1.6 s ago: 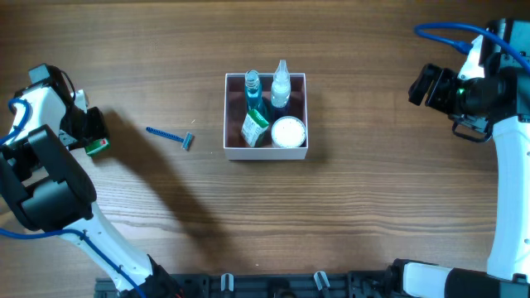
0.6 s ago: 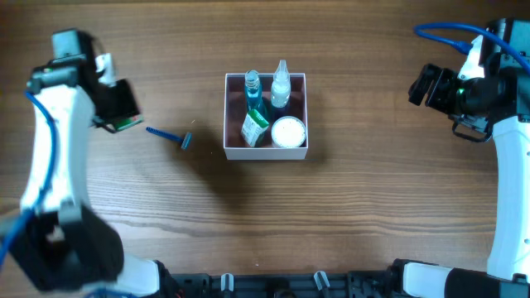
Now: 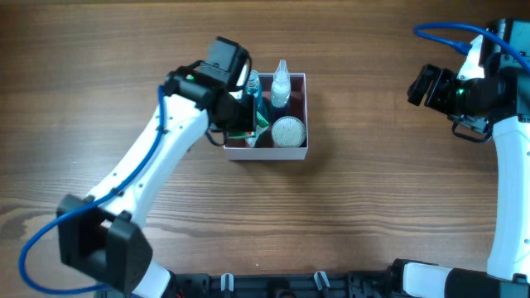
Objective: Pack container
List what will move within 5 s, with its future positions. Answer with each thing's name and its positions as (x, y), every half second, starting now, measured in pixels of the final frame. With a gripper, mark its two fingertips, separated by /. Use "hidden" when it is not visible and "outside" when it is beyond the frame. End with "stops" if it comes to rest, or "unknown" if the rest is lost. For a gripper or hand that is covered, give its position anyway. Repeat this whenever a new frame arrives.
blue disposable razor: hidden hidden (171, 137) (171, 137) (171, 137) (170, 137) (170, 137) (167, 141) (168, 144) (218, 119) (228, 115)
robot's left gripper: (235, 123)/(255, 123) (231, 127)/(261, 126) (220, 130)/(261, 129) (160, 123)/(202, 109) (166, 145)/(191, 114) (162, 156)/(179, 123) (165, 155)/(176, 132) (170, 143)/(170, 143) (170, 147)/(171, 146) (221, 101)/(222, 101) (230, 98)/(231, 98)

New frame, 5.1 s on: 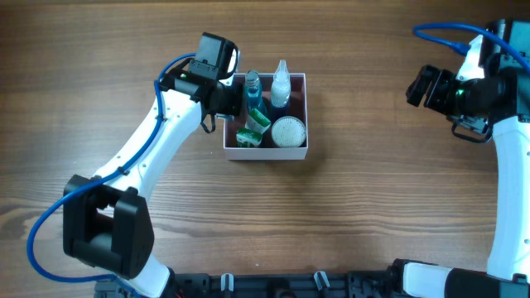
blue disposable razor: (229, 115) hidden hidden (241, 123) stops
robot's left gripper: (230, 98)/(231, 99) (221, 98)/(238, 102) (203, 96)/(239, 101) (150, 75)/(193, 69) (140, 89)/(184, 79) (129, 164)/(173, 155) (130, 178)/(173, 166) stops
robot's right gripper: (410, 91)/(454, 110) (410, 91)/(454, 110) (407, 82)/(452, 97) (361, 49)/(407, 52) (369, 58)/(418, 61) (398, 148)/(450, 149) (398, 174)/(448, 174) (397, 169)/(448, 169) (397, 147)/(449, 144) (381, 151)/(428, 149) (380, 153)/(426, 150)

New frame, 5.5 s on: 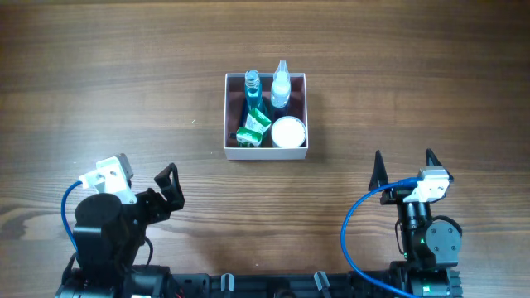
robot's left gripper: (131, 178)/(173, 166) (127, 179)/(170, 166) (125, 170)/(164, 160) (144, 156)/(189, 161) (149, 155)/(193, 163) (149, 155)/(193, 163) (149, 155)/(193, 163) (141, 156)/(186, 161) stops

